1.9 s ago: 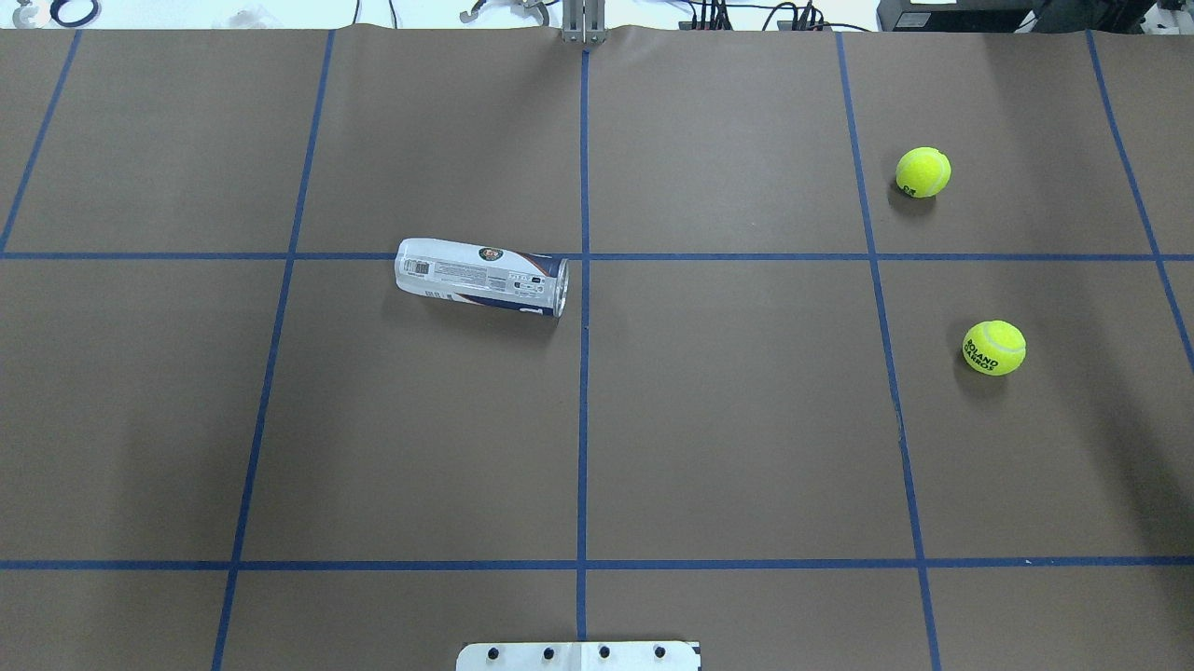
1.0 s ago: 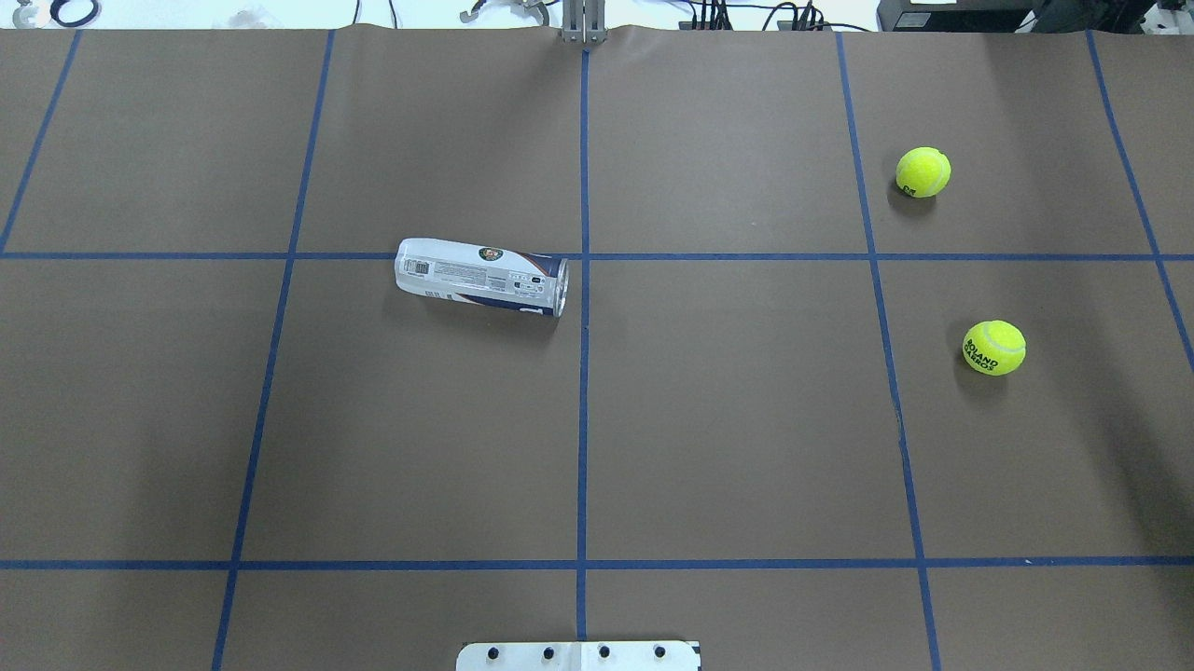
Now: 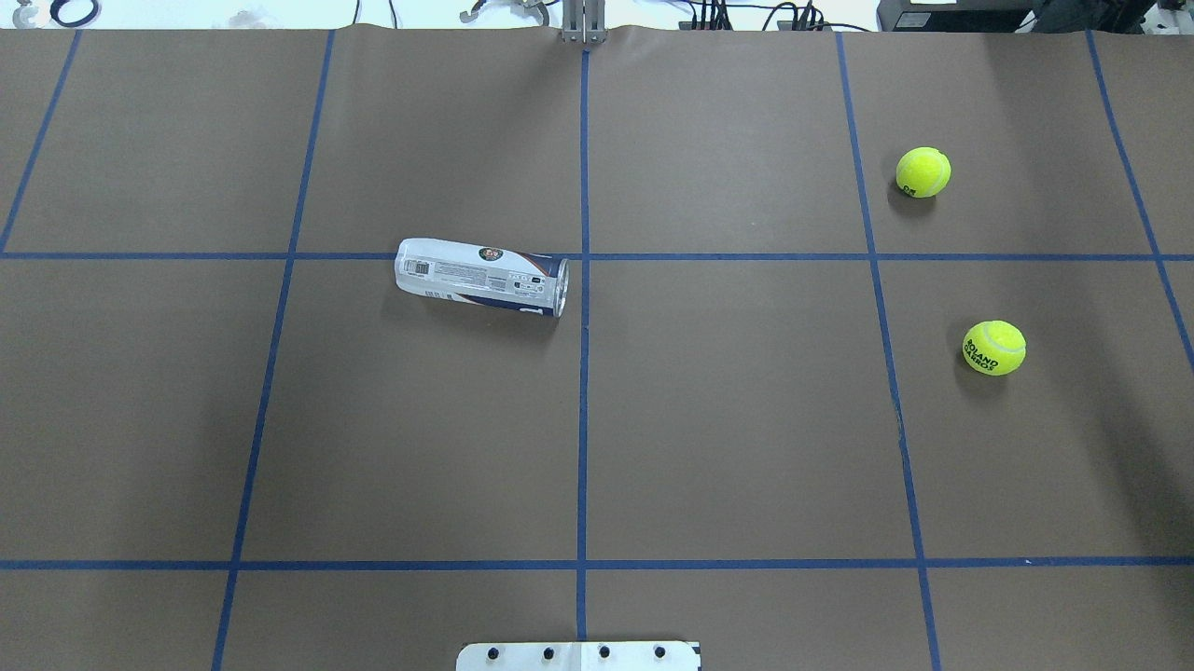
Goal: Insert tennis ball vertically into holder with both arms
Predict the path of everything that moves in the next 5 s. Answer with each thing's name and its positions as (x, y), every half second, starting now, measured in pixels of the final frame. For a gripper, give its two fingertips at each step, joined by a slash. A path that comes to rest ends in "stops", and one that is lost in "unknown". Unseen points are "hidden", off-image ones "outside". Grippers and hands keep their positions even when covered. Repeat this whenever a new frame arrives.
robot's left gripper: outside outside outside/(47, 177) (200, 166)/(247, 213) (382, 216)/(413, 281) (497, 222)/(512, 292) (534, 232)/(541, 301) (562, 234)/(564, 302) (561, 258)/(559, 322) stops

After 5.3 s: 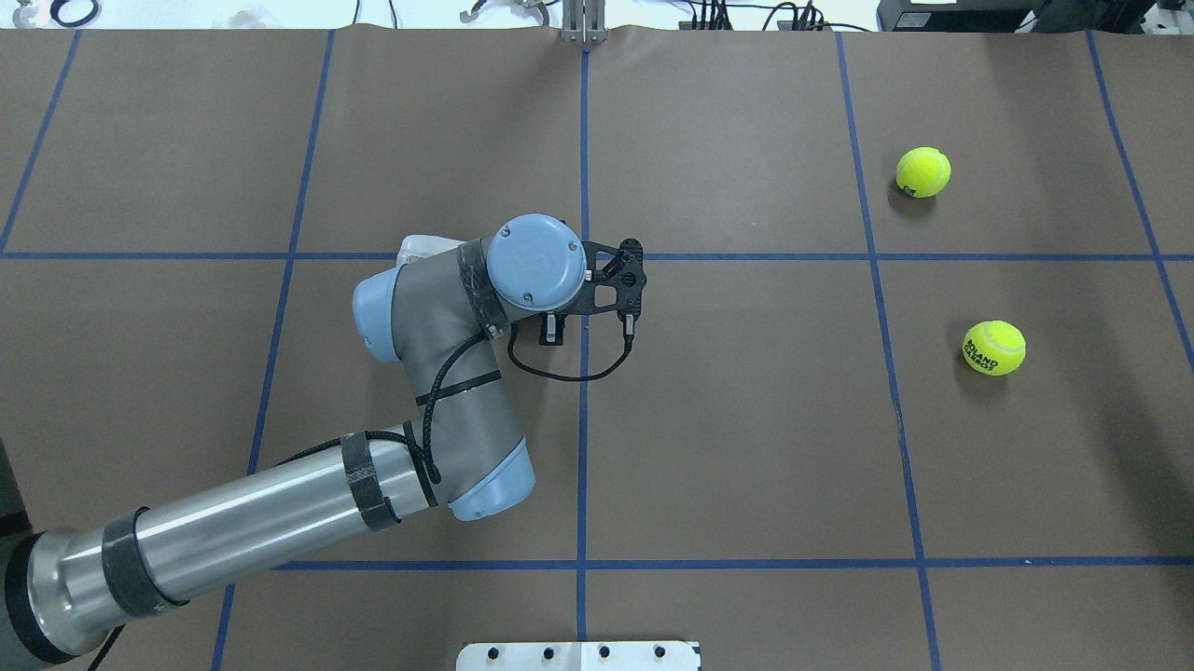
clear tennis ball can: (483, 276) (502, 261) (549, 229) (607, 191) (620, 179) (605, 197) (612, 224) (618, 240) stops
robot's left gripper: (557, 262)/(555, 319) (581, 239)/(583, 294) (618, 162)/(640, 220) (639, 115)/(684, 164) (627, 102)/(681, 143) (591, 134)/(644, 170) (599, 167)/(652, 201) (599, 183)/(651, 214) stops
robot's right gripper: outside outside outside outside outside (1181, 253)/outside (1119, 255)/(1179, 244) (1048, 293)/(1111, 281) (994, 342)/(1059, 326) (975, 359)/(1039, 343) (961, 360)/(1024, 345)

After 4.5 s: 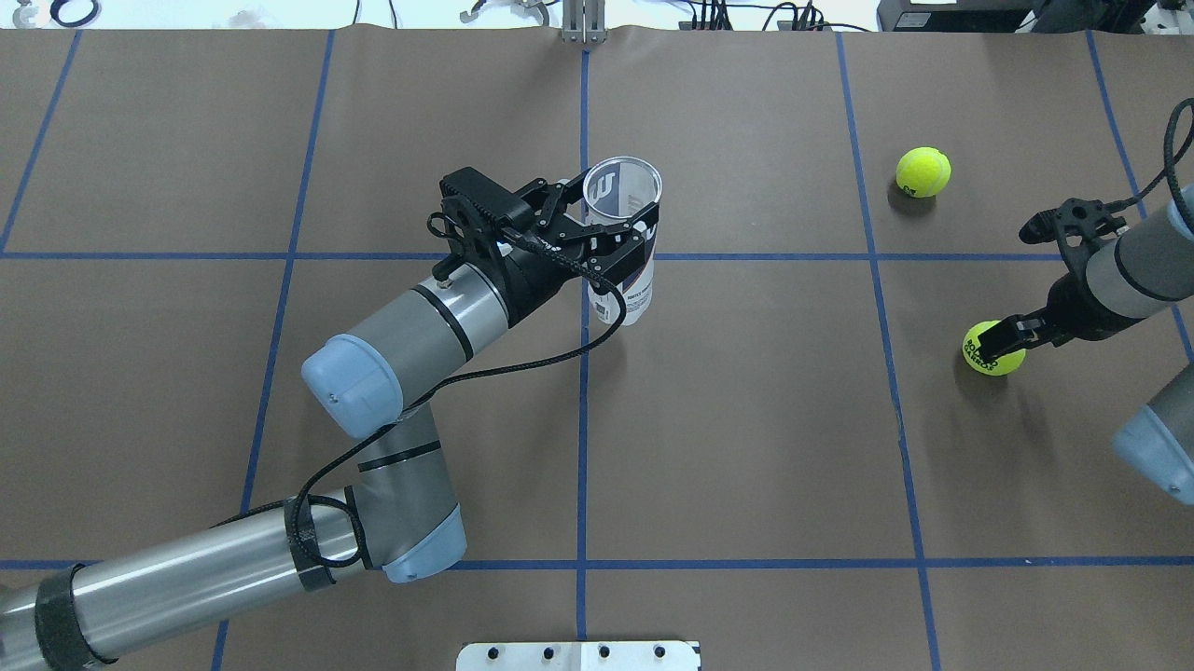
clear tennis ball can: (621, 240) (619, 242) (611, 241) (601, 238) (591, 235) (588, 232) (593, 248) (595, 256) stops
yellow tennis ball: (994, 347) (994, 347) (980, 336) (956, 319) (933, 302) (891, 258) (809, 217) (734, 209) (663, 203) (620, 205) (600, 207)
robot's left gripper: (596, 179)/(651, 210) (595, 180)/(650, 211) (590, 184)/(645, 215) (579, 182)/(634, 211) (565, 179)/(619, 206) (561, 175)/(616, 204) (568, 194)/(622, 224) (570, 206)/(626, 238) stops
robot's right gripper: (974, 359)/(1038, 343) (961, 360)/(1024, 345) (960, 357)/(1010, 346) (935, 340)/(981, 331) (905, 309)/(951, 304) (871, 267)/(921, 265) (775, 216)/(833, 224) (687, 195)/(747, 211) (628, 196)/(689, 214) (587, 198)/(648, 217) (567, 200)/(627, 218)

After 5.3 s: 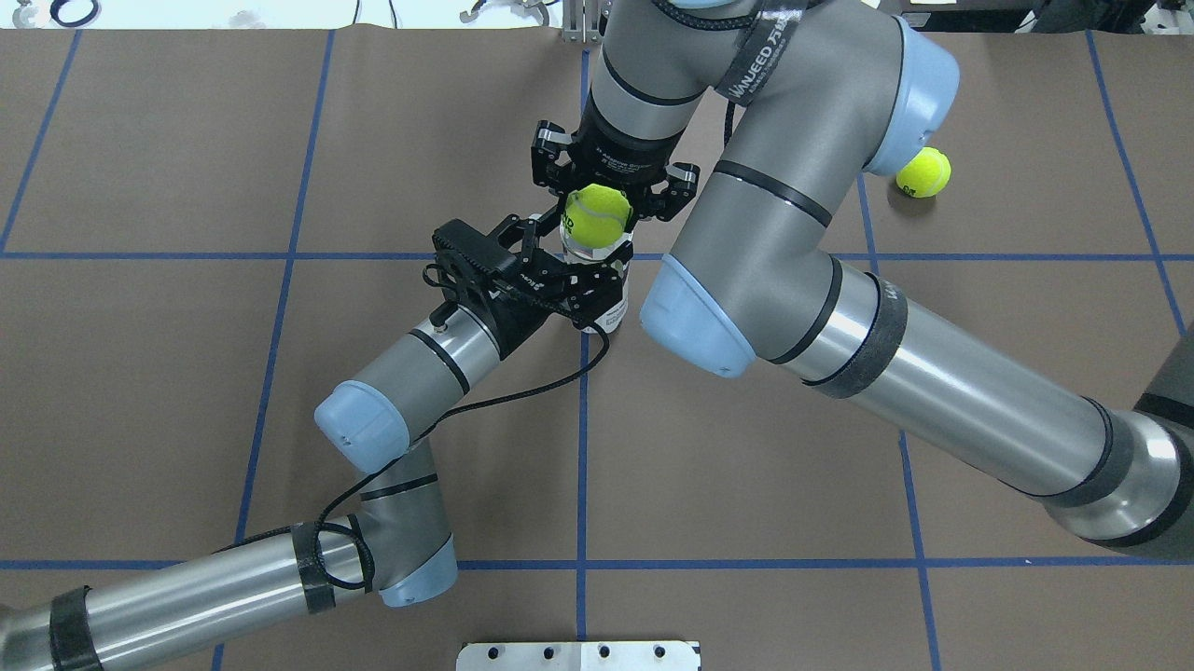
yellow tennis ball: (597, 214) (595, 219) (591, 295) stops
robot's right gripper: (564, 210)/(623, 226) (561, 210)/(629, 228) (554, 204)/(638, 227) (554, 204)/(638, 227) (613, 180)/(695, 204) (783, 128)/(861, 144) (874, 102)/(943, 113) (898, 133)/(966, 139) (890, 169)/(957, 170) (896, 174)/(957, 173) (903, 174)/(948, 173)

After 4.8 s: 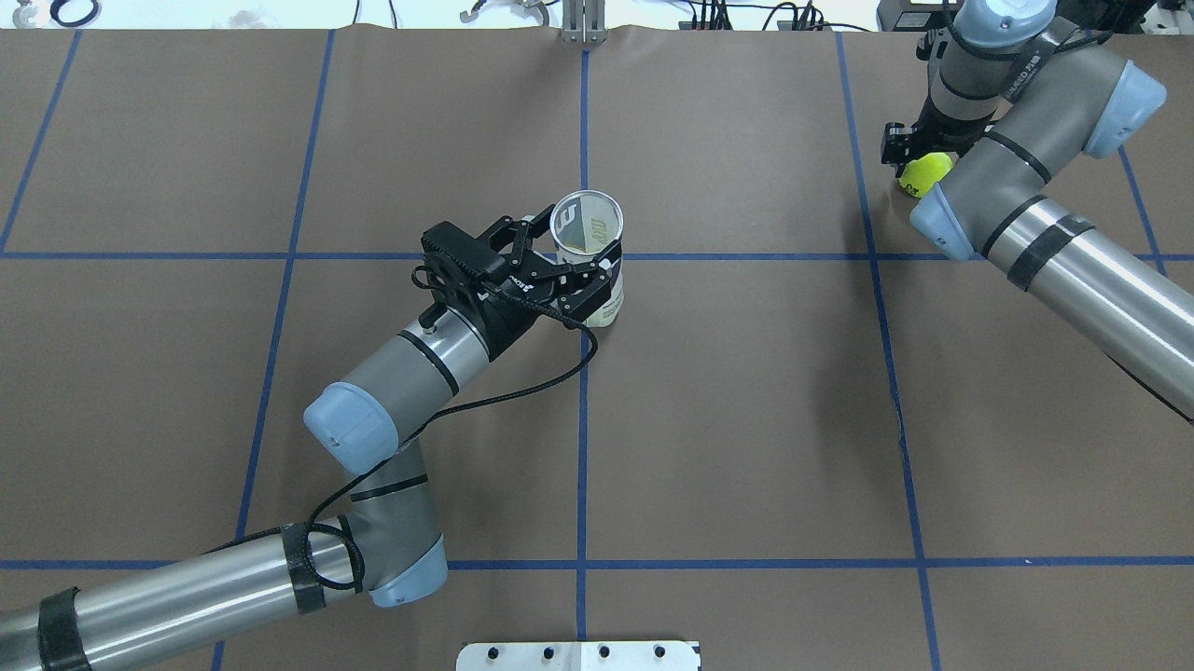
yellow tennis ball: (925, 173) (920, 167) (873, 140) (766, 161) (660, 182) (625, 198) (605, 207) (593, 218) (592, 235) (592, 252) (592, 258)
robot's right gripper: (898, 173)/(954, 172) (901, 171)/(945, 171) (850, 136)/(897, 141) (733, 144)/(782, 165) (630, 169)/(683, 196) (590, 189)/(646, 216) (572, 200)/(627, 225) (567, 197)/(621, 221) (558, 188)/(636, 222) (564, 182)/(643, 217) (595, 169)/(672, 206)

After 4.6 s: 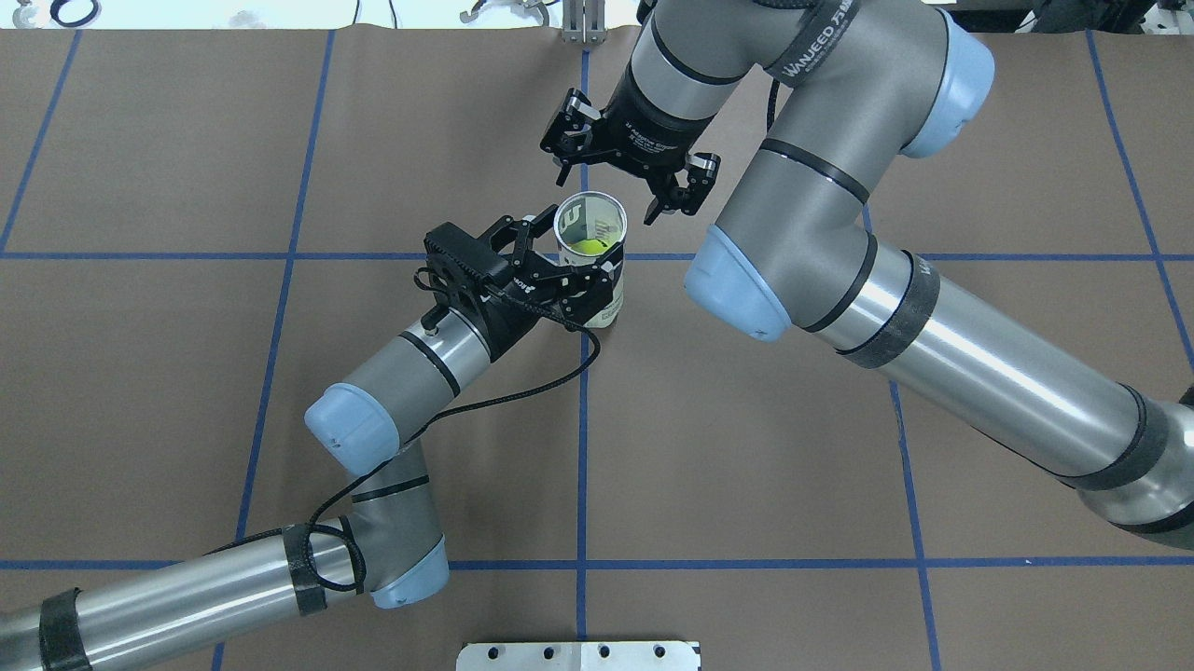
robot's left gripper: (561, 209)/(620, 245) (507, 212)/(568, 252) (376, 215)/(437, 259) (269, 133)/(343, 164) (138, 85)/(221, 103) (14, 122)/(93, 123) outside/(15, 175) outside outside outside outside
robot's right gripper: (570, 179)/(650, 215) (614, 164)/(691, 201) (752, 139)/(827, 169) (889, 125)/(962, 142) (974, 119)/(1048, 126) (1025, 115)/(1098, 117) (1068, 118)/(1142, 118) (1165, 165)/outside outside stops

